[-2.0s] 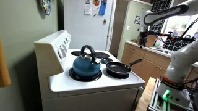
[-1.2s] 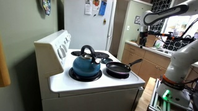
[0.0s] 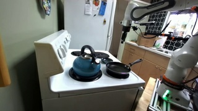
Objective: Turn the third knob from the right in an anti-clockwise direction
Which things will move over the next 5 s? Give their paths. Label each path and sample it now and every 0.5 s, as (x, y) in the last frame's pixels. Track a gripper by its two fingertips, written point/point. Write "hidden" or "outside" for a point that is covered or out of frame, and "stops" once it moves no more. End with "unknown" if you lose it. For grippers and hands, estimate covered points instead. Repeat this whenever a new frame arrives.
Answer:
gripper: (124, 41)/(122, 43) (122, 41)/(121, 43) (113, 36)/(111, 36) (104, 31)/(102, 30) (95, 31)/(94, 30) (91, 31)/(91, 30) (88, 30)/(87, 29) (81, 33)/(78, 30) (79, 36)/(75, 33) (78, 36)/(74, 32) (76, 37)/(72, 33)

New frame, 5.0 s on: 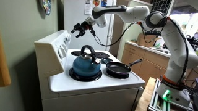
gripper: (76, 37)/(72, 33) (74, 40)/(70, 36) (71, 41)/(67, 37) (69, 40)/(67, 38) (70, 41)/(67, 38) (70, 39)/(67, 37) (69, 40)/(68, 39) (69, 39)/(69, 39) stops

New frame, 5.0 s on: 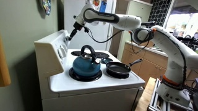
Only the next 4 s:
gripper: (70, 39)/(69, 40) (73, 40)/(72, 42) (73, 33)/(70, 34) (74, 27)/(69, 25) (77, 26)/(71, 21) (82, 26)/(76, 21) (89, 27)/(82, 23) (95, 27)/(89, 24) (98, 28)/(92, 25)

